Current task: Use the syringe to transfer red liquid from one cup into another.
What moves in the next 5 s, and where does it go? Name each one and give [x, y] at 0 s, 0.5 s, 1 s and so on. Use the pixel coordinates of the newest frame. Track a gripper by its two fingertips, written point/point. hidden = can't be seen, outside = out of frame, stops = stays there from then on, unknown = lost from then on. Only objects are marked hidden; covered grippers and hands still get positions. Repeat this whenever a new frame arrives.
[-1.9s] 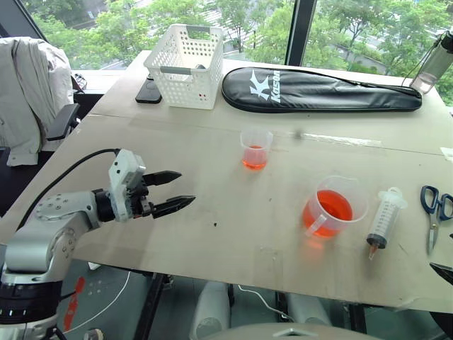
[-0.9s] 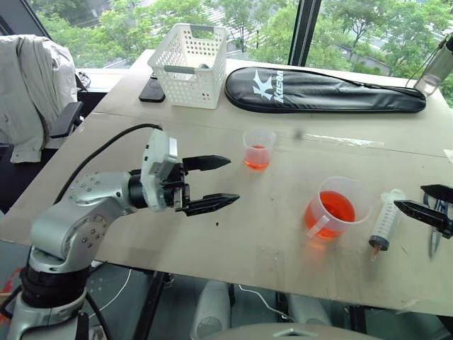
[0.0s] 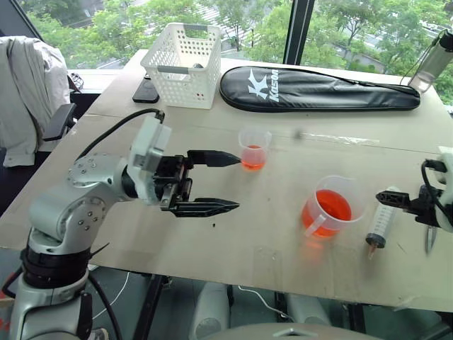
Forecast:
clear plastic syringe: [385, 220] [382, 219] [389, 184] [382, 132] [363, 147] [348, 164] [343, 167] [341, 169] [340, 171] [341, 173] [341, 175]
left gripper: [241, 161]/[240, 205] [253, 164]/[250, 213] [249, 156]/[252, 201] [250, 137]/[255, 177] [278, 85]/[294, 117] [313, 88]/[334, 115] [336, 115]/[352, 139] [343, 126]/[354, 141] [348, 134]/[355, 144] [351, 138]/[356, 147] [350, 138]/[356, 148]
right gripper: [376, 196]/[388, 193] [374, 204]/[383, 200] [380, 170]/[389, 167] [373, 119]/[395, 115] [351, 139]/[377, 133] [334, 160]/[360, 154] [327, 163]/[354, 157] [326, 164]/[353, 159] [324, 166]/[351, 161] stops

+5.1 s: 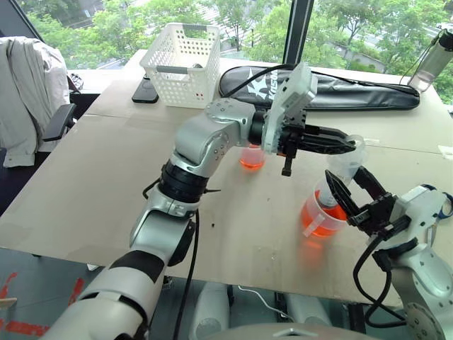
clear plastic syringe: [341, 175] [350, 167] [350, 164] [347, 159] [348, 156] [348, 152] [350, 148] [368, 138] [381, 125] [332, 73] [275, 67]
left gripper: [350, 138]/[356, 148] [362, 126]/[369, 137] [360, 122]/[367, 132] [351, 125]/[360, 141] [343, 132]/[355, 154] [335, 139]/[350, 167] [339, 130]/[353, 159] [309, 86]/[329, 104] [296, 80]/[319, 93] [231, 42]/[259, 43] [200, 32]/[230, 35]
right gripper: [326, 169]/[353, 164] [333, 167]/[362, 162] [331, 169]/[358, 164] [329, 166]/[356, 159] [331, 164]/[357, 155] [332, 163]/[357, 152] [332, 157]/[360, 149] [350, 142]/[378, 136] [362, 129]/[390, 125] [318, 73]/[345, 70] [263, 62]/[288, 58]

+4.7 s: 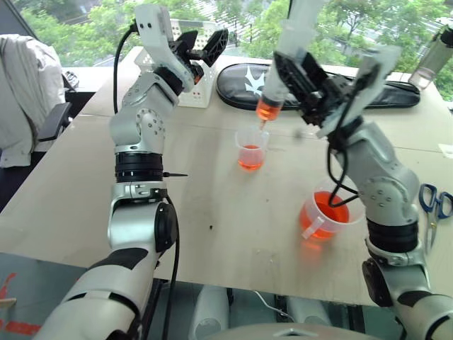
clear plastic syringe: [287, 60] [268, 71] [256, 76] [255, 70] [254, 64] [255, 61] [258, 64] [256, 71] [253, 78] [252, 82] [251, 82]
left gripper: [197, 30]/[227, 29] [202, 33]/[232, 39] [209, 27]/[238, 38] [217, 10]/[246, 23] [222, 0]/[250, 11] [225, 2]/[253, 12] [232, 6]/[259, 20] [235, 9]/[261, 24] [243, 17]/[261, 29] [254, 27]/[261, 33] [254, 29]/[261, 35]
right gripper: [275, 52]/[301, 50] [255, 69]/[279, 63] [242, 78]/[265, 70] [241, 72]/[265, 66] [240, 64]/[265, 60] [241, 59]/[265, 56] [245, 65]/[268, 61] [243, 76]/[266, 70] [242, 85]/[264, 78] [241, 89]/[263, 81] [240, 89]/[262, 81]

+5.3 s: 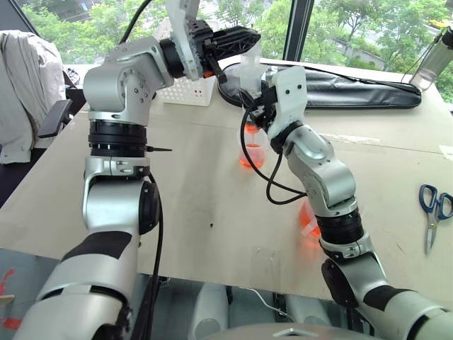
clear plastic syringe: [251, 82] [249, 87] [247, 89] [247, 89] [252, 81] [252, 82] [253, 84] [252, 85] [232, 84] [176, 103] [185, 172]
left gripper: [253, 30]/[261, 36] [251, 42]/[258, 47] [250, 48]/[256, 53] [249, 46]/[256, 52] [221, 30]/[239, 36] [228, 61]/[246, 74] [242, 68]/[259, 81] [244, 61]/[259, 70] [222, 54]/[235, 60] [163, 67]/[172, 71] [195, 149]/[200, 155]
right gripper: [239, 89]/[261, 81] [237, 91]/[259, 83] [235, 91]/[258, 83] [236, 90]/[258, 81] [239, 76]/[263, 70] [240, 77]/[263, 70] [241, 81]/[264, 72] [240, 84]/[267, 71] [251, 103]/[283, 72] [316, 186]/[328, 136] [326, 243]/[335, 190]

